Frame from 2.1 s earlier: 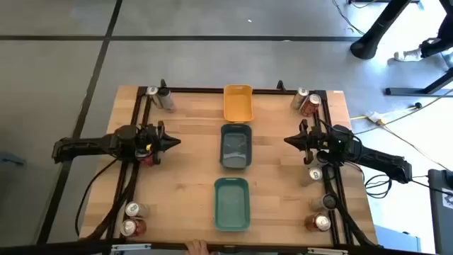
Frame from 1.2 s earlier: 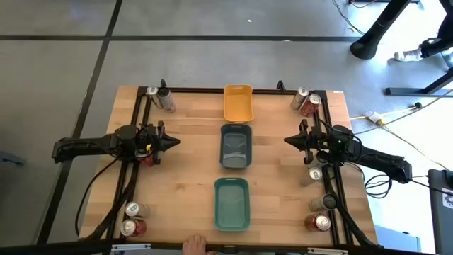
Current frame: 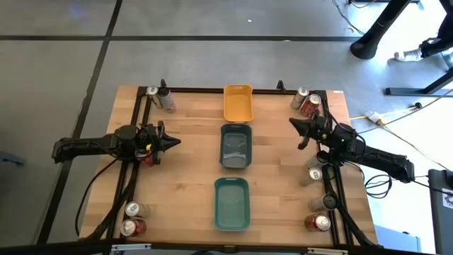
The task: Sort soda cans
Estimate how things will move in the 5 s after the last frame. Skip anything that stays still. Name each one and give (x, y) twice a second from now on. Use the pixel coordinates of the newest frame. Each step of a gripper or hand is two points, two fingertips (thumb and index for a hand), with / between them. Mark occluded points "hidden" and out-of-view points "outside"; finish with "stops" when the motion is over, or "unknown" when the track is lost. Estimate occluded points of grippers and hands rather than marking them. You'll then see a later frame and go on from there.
robot's right gripper: (290, 118)/(290, 118) (299, 91)/(299, 91) (303, 74)/(303, 73) (300, 78)/(310, 72) (301, 86)/(314, 76) (297, 92)/(310, 84) (296, 96)/(307, 90) (297, 95)/(308, 89) (297, 89)/(310, 83) (296, 96)/(308, 90) (297, 98)/(307, 94)

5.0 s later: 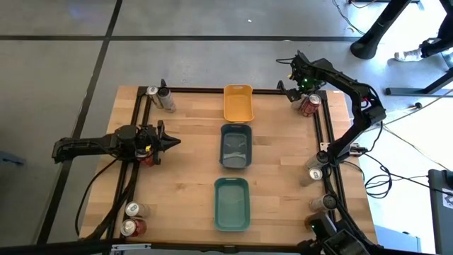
slim silver can: (300, 99) (292, 97) (271, 98) (252, 105) (239, 115) (239, 113) (241, 98) (241, 96) stops
robot's left gripper: (181, 142)/(181, 142) (178, 138)/(178, 138) (175, 124)/(175, 124) (202, 115)/(202, 115) (222, 116)/(222, 116) (226, 119)/(226, 119) (221, 122)/(221, 122) (206, 122)/(206, 122) stops
robot's right gripper: (297, 98)/(307, 94) (292, 96)/(300, 91) (274, 99)/(280, 92) (252, 108)/(256, 99) (245, 117)/(247, 107) (239, 112)/(242, 102) (239, 98)/(244, 89) (244, 86)/(251, 79) (242, 86)/(249, 80) (240, 87)/(247, 82) (239, 89)/(248, 82)

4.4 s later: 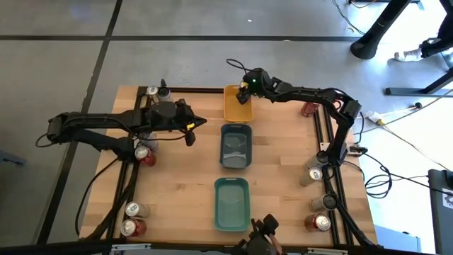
hand on the right: (263, 247)/(271, 235) (268, 249)/(277, 239) (272, 251)/(282, 242) outside outside outside outside outside outside outside outside
robot's left gripper: (206, 121)/(206, 121) (206, 121)/(206, 121) (206, 121)/(206, 121) (201, 111)/(202, 114) (158, 78)/(171, 86) (160, 74)/(174, 80) (150, 70)/(166, 74) (145, 73)/(161, 74) (145, 76)/(161, 78) (149, 78)/(158, 89) (148, 84)/(153, 96)
robot's right gripper: (241, 87)/(248, 82) (239, 88)/(247, 82) (240, 84)/(250, 76) (253, 87)/(262, 76) (260, 93)/(270, 80) (261, 95)/(270, 82) (261, 95)/(270, 82) (261, 96)/(271, 84) (263, 98)/(272, 85) stops

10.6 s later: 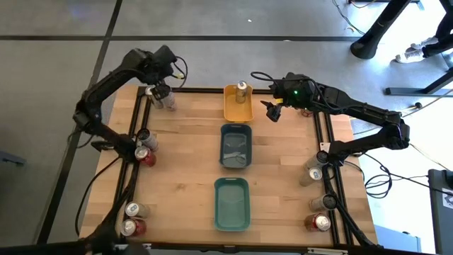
robot's left gripper: (150, 75)/(157, 87) (168, 103)/(173, 115) (169, 144)/(172, 158) (156, 178)/(160, 192) (141, 190)/(150, 204) (136, 196)/(146, 210) (125, 201)/(137, 213) (128, 200)/(139, 212) (130, 202)/(140, 214) (136, 200)/(142, 210) (150, 178)/(156, 187)
robot's right gripper: (261, 101)/(270, 87) (262, 101)/(270, 87) (263, 104)/(271, 90) (265, 106)/(272, 92) (265, 106)/(272, 92) (265, 106)/(272, 92) (264, 106)/(272, 92) (264, 106)/(272, 92) (264, 106)/(272, 92) (265, 106)/(272, 92) (262, 118)/(268, 103)

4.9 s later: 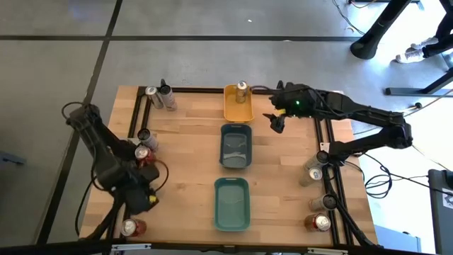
slim silver can: (241, 92) (241, 92) (241, 92) (241, 92) (241, 92) (241, 92) (241, 92) (241, 92) (239, 92) (234, 92) (230, 93)
slim silver and blue can: hidden (185, 163) (209, 153) (210, 154) (212, 146) (216, 123) (229, 107) (231, 95) (228, 91) (225, 92) (221, 93)
yellow plastic tray: (239, 103) (239, 103) (239, 103) (239, 103) (239, 103) (239, 103) (239, 103) (239, 103) (236, 104) (233, 104) (229, 105)
hand on the left: outside outside outside outside outside outside outside (208, 251)/(200, 240) (205, 249)/(197, 239) (200, 247)/(192, 237) (195, 245)/(187, 236)
robot's left gripper: (146, 183)/(152, 193) (177, 155)/(181, 166) (200, 144)/(202, 156) (206, 143)/(207, 155) (216, 135)/(217, 148) (218, 113)/(221, 126) (230, 96)/(235, 106) (232, 85)/(237, 94) (230, 78)/(235, 86) (227, 80)/(232, 88) (221, 85)/(226, 93)
robot's right gripper: (263, 114)/(269, 99) (250, 141)/(251, 127) (229, 153)/(229, 152) (223, 156)/(223, 156) (221, 151)/(221, 151) (245, 146)/(245, 146) (255, 145)/(255, 144) stops

